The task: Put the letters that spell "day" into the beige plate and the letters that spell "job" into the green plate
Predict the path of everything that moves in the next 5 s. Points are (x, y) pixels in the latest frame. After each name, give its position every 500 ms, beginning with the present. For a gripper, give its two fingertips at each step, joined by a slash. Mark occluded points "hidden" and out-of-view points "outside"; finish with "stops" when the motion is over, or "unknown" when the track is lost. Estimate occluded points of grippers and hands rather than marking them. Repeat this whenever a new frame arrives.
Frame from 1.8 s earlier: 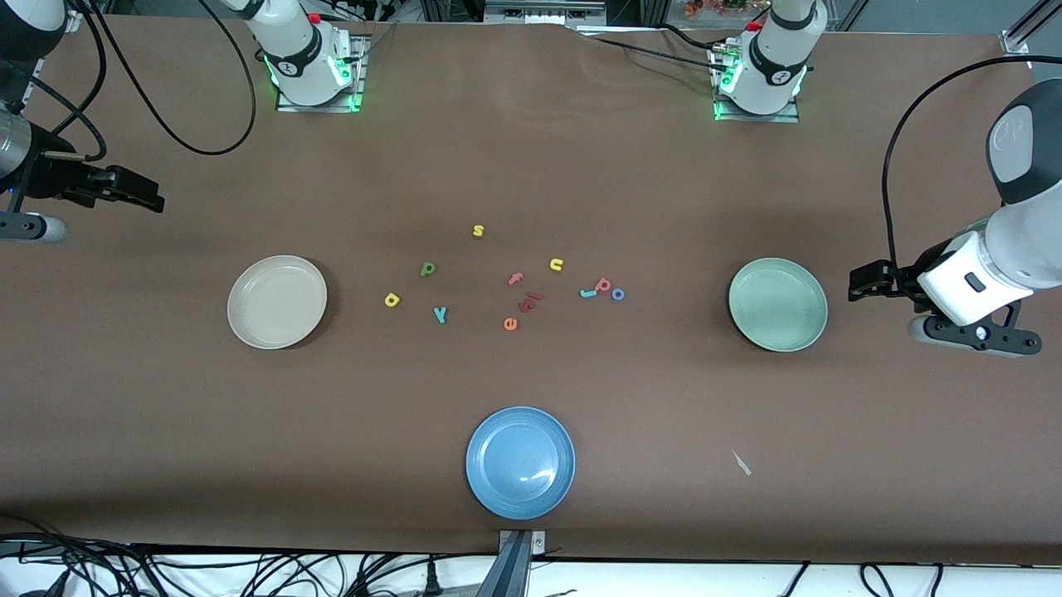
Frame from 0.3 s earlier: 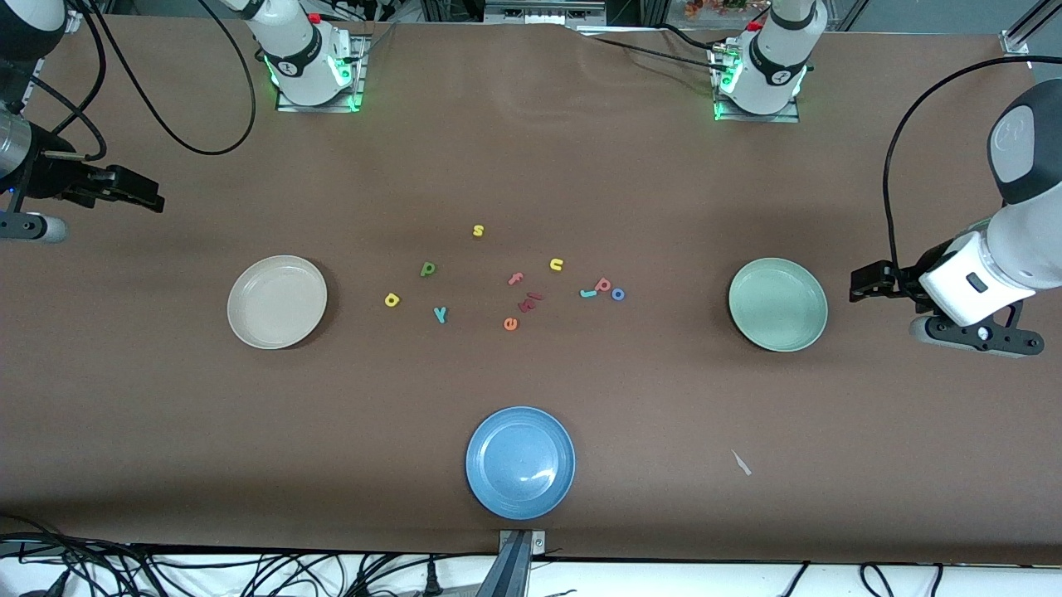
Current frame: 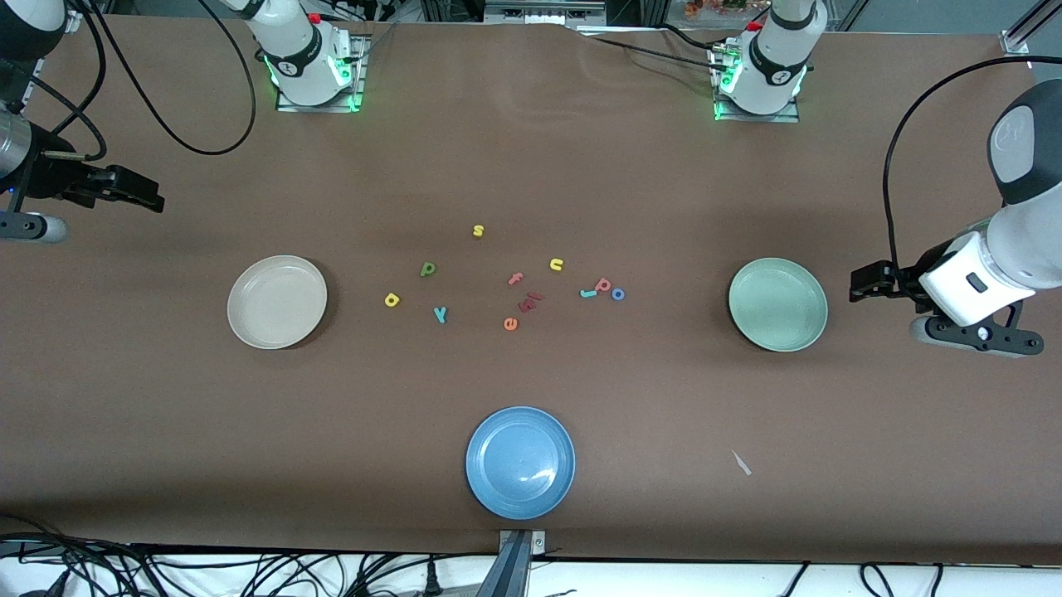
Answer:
robot's left gripper: (854, 294)/(916, 304) (853, 295)/(915, 304) (853, 295)/(915, 304) (853, 295)/(915, 304) (853, 295)/(915, 304) (853, 295)/(915, 304) (853, 295)/(915, 304) (854, 295)/(915, 304) (853, 295)/(914, 305) (853, 295)/(914, 305) (817, 298)/(877, 297)

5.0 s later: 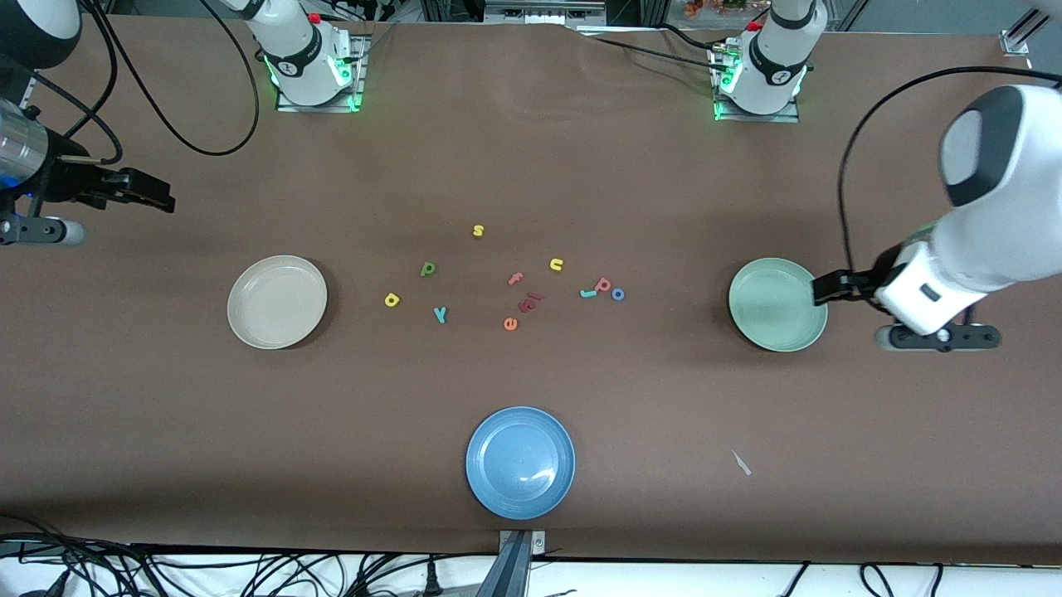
robot's left gripper: (819, 298)/(879, 298) (703, 297)/(752, 274) (646, 309)/(676, 273) (617, 303)/(638, 269) (613, 300)/(626, 277) (610, 300)/(622, 278) (609, 296)/(617, 284) (611, 296)/(617, 287) (661, 314)/(668, 304) (758, 327)/(767, 320) (759, 312)/(773, 302)
robot's right gripper: (109, 204)/(171, 207) (177, 213)/(238, 208) (256, 248)/(312, 246) (304, 277)/(352, 276) (352, 293)/(396, 295) (364, 296)/(406, 300) (371, 300)/(408, 304) (380, 300)/(405, 302) (386, 301)/(401, 303) (387, 304)/(400, 305) (369, 311)/(383, 312)

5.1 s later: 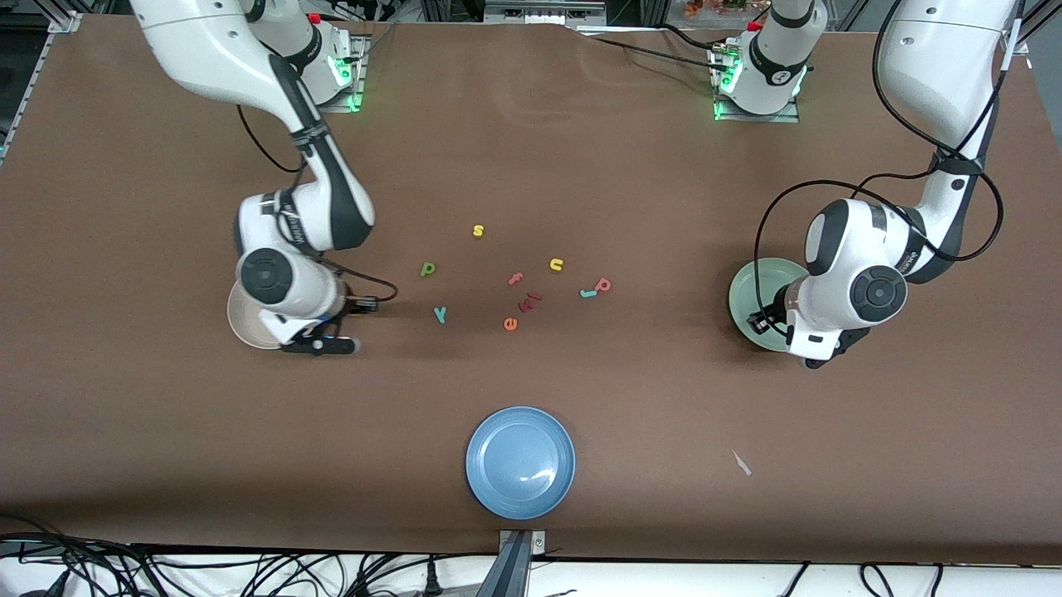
teal letter j: (587, 294) (587, 294) (587, 294) hidden hidden hidden hidden hidden hidden hidden (775, 312)
robot's left gripper: (756, 314)/(777, 299) (725, 325)/(759, 296) (646, 322)/(670, 286) (587, 315)/(600, 279) (585, 314)/(592, 290) (581, 310)/(587, 287) (580, 308)/(586, 286) (582, 301)/(583, 297) (628, 330)/(630, 325) (753, 328)/(758, 325) (788, 304)/(795, 301)
robot's right gripper: (344, 310)/(358, 310) (281, 307)/(295, 305) (275, 299)/(308, 295) (331, 288)/(374, 291) (390, 281)/(430, 290) (406, 277)/(443, 287) (411, 275)/(438, 283) (413, 274)/(435, 281) stops

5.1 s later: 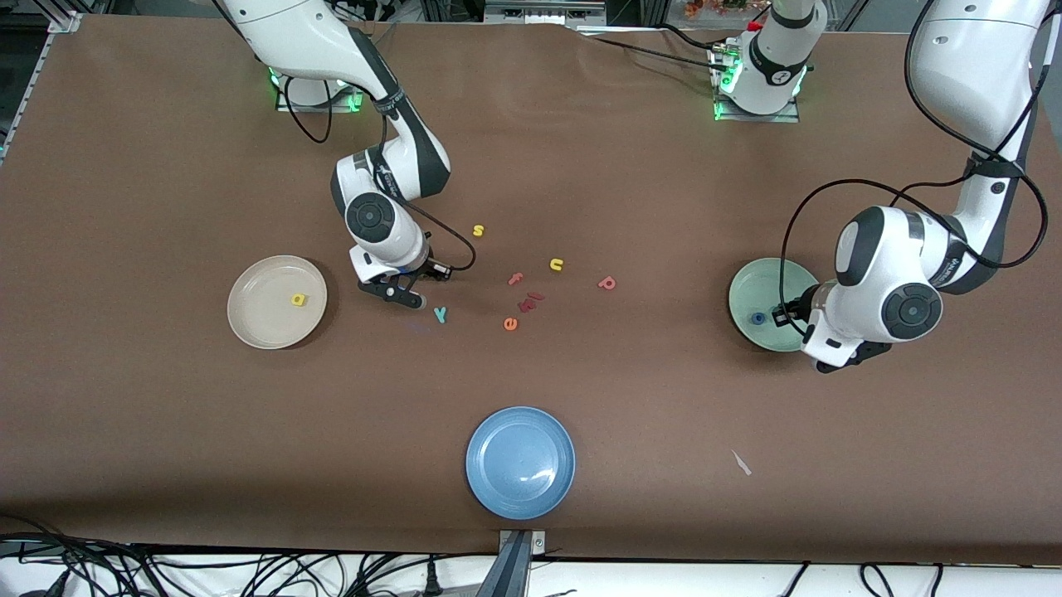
robot's left gripper: (785, 304)/(796, 300) (755, 316)/(797, 298) (663, 301)/(704, 279) (603, 302)/(635, 279) (595, 298)/(622, 276) (592, 294)/(616, 275) (594, 293)/(611, 278) (595, 291)/(609, 280) (597, 291)/(608, 281) (604, 299)/(616, 289) (694, 324)/(708, 315)
robot's right gripper: (419, 271)/(438, 277) (423, 272)/(435, 276) (424, 272)/(435, 276) (388, 276)/(400, 279) (322, 289)/(335, 289) (264, 295)/(287, 293) (279, 298)/(325, 295) (350, 298)/(396, 298) (390, 311)/(435, 309) (403, 317)/(446, 315) (414, 321)/(453, 318)

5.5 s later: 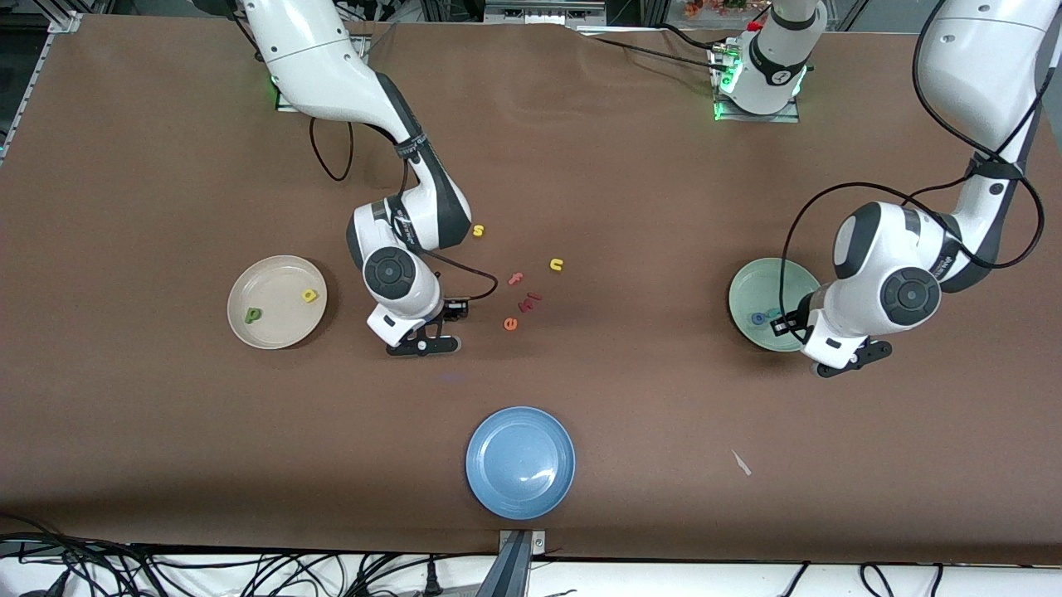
robot's left gripper: (782, 320)/(798, 314) (784, 326)/(821, 314) (806, 345)/(858, 331) (854, 338)/(916, 332) (859, 332)/(925, 330) (878, 314)/(945, 312) (871, 299)/(938, 298) (868, 300)/(934, 299) (861, 299)/(926, 299) (853, 299)/(919, 300) (849, 298)/(915, 300)
robot's right gripper: (424, 319)/(454, 317) (430, 317)/(454, 315) (434, 317)/(449, 316) (437, 317)/(447, 316) (429, 321)/(437, 321) (359, 321)/(366, 320) (284, 307)/(291, 306) (257, 303)/(281, 300) (274, 300)/(322, 297) (297, 277)/(348, 278) (281, 262)/(335, 260)

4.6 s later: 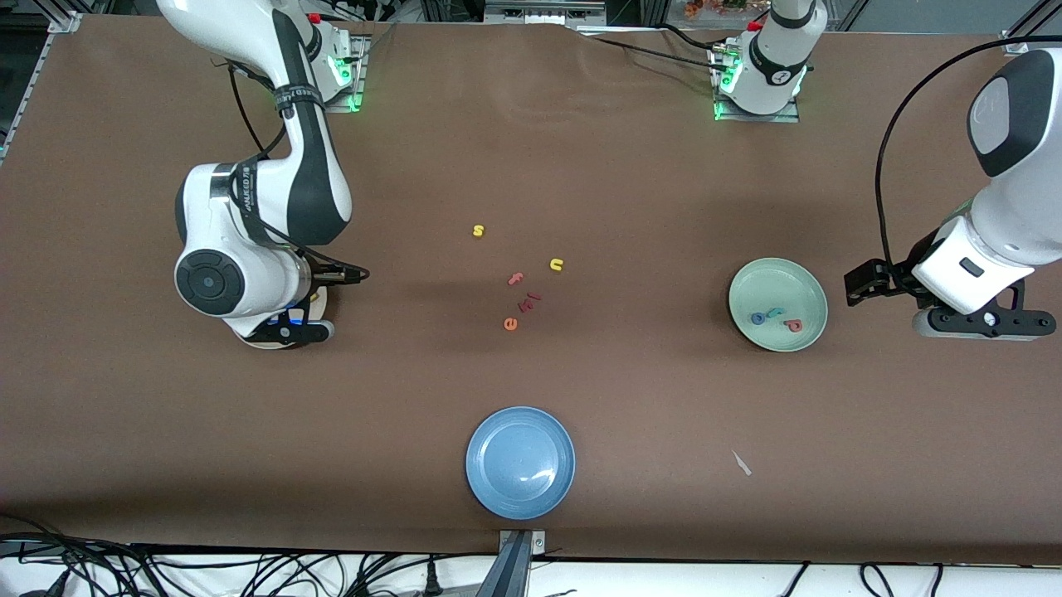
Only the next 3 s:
robot's right gripper: (296, 274)/(347, 274) (271, 257)/(326, 253) (175, 227)/(235, 225) (106, 206)/(171, 205) (98, 215)/(163, 214) stops

